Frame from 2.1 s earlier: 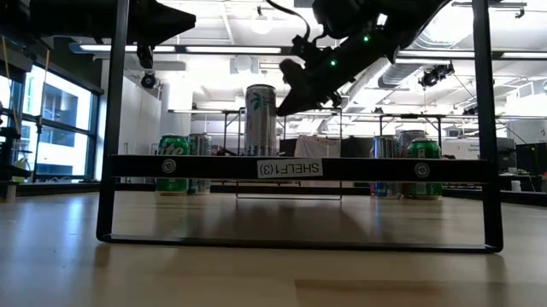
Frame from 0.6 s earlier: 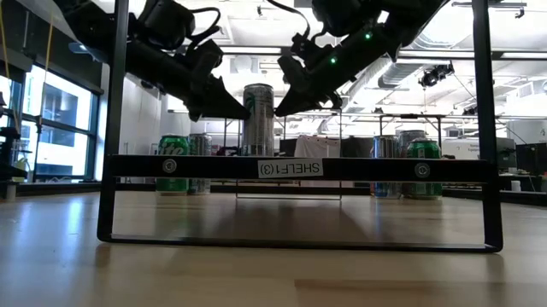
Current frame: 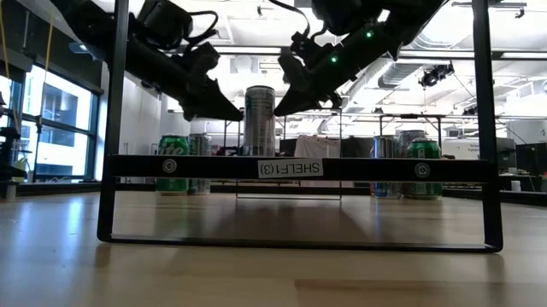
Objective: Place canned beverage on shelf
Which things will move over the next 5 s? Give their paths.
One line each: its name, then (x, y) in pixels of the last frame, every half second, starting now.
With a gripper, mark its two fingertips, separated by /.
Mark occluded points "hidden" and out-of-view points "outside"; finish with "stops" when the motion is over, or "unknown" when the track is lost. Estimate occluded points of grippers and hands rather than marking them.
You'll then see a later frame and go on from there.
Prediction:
robot's left gripper: (241, 118)/(241, 118) (202, 77)/(202, 77) (184, 30)/(184, 30) (182, 27)/(182, 27) (182, 27)/(182, 27) (182, 27)/(182, 27) (181, 21)/(181, 21) (182, 9)/(182, 9) outside stops
robot's right gripper: (276, 114)/(276, 114) (280, 117)/(280, 117) (277, 115)/(277, 115) (276, 124)/(276, 124) (278, 125)/(278, 125) (279, 123)/(279, 123) (343, 70)/(343, 70) (378, 6)/(378, 6) outside (363, 11)/(365, 14) (362, 59)/(387, 65)

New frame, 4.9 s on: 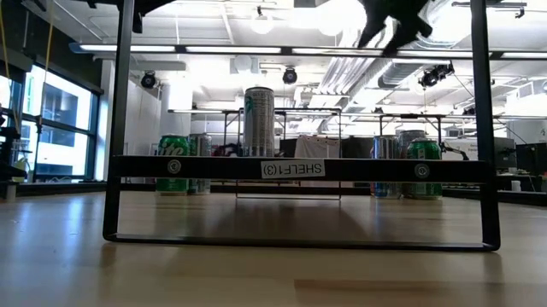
tall silver Celsius can: (413, 164) (413, 164) (413, 164) (413, 164) (413, 164) (413, 164) (413, 164) (413, 164) (415, 161) (403, 119) (376, 76)
robot's right gripper: (359, 50)/(381, 58) (381, 96)/(411, 97) (391, 133)/(422, 133) (399, 135)/(431, 134) (400, 141)/(433, 139) (398, 142)/(429, 141) (396, 146)/(426, 145) (402, 146)/(423, 146) (406, 143)/(426, 142) (396, 100)/(414, 101) (381, 45)/(398, 50)

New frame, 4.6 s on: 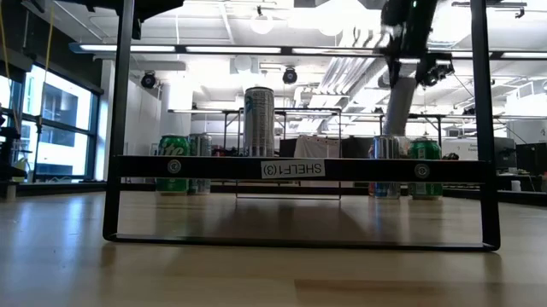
tall silver Celsius can: (399, 109) (370, 68) (340, 27) (329, 49) (326, 83) (325, 96) (321, 101) stops
robot's right gripper: (393, 87)/(412, 88) (376, 43)/(391, 48) outside/(356, 15) outside/(331, 21) (324, 48)/(333, 64) (319, 58)/(329, 74) (313, 69)/(323, 84) (311, 69)/(322, 84) stops

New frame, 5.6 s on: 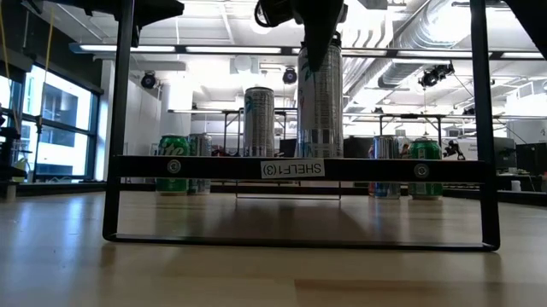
robot's right gripper: (315, 71)/(318, 87) (314, 70)/(317, 86) (316, 68)/(318, 85) (318, 68)/(319, 86) (309, 66)/(313, 85) (318, 65)/(320, 85) (320, 22)/(319, 51) outside outside outside outside/(320, 9)

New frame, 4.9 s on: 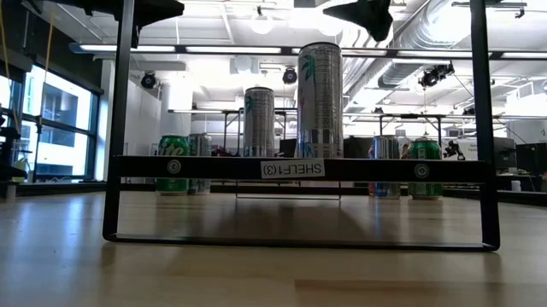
tall silver Celsius can: (320, 103) (320, 103) (320, 103) (320, 103) (320, 103) (320, 103) (320, 103) (320, 103) (317, 105) (312, 108) (308, 111)
robot's right gripper: outside/(322, 10) outside outside outside outside (386, 83)/(386, 83) (365, 90)/(365, 90) (337, 103)/(337, 103) (327, 110)/(327, 110) (314, 105)/(314, 105) (307, 105)/(307, 105)

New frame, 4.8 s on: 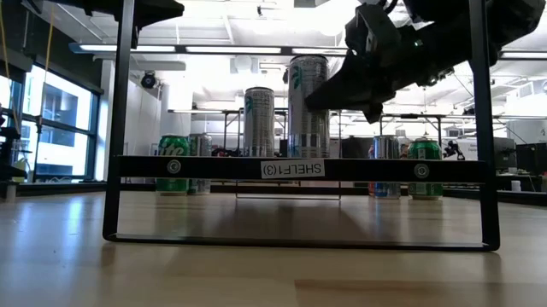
tall silver Celsius can: (309, 109) (307, 113) (305, 118) (304, 119) (303, 120) stops
robot's right gripper: (306, 104)/(306, 104) (307, 107)/(307, 107) (307, 114)/(307, 114) (307, 116)/(307, 116) (311, 125)/(311, 125) (326, 137)/(326, 137) (320, 134)/(320, 134) (317, 132)/(317, 132) (299, 117)/(299, 117) (304, 130)/(304, 130) (301, 125)/(301, 125)

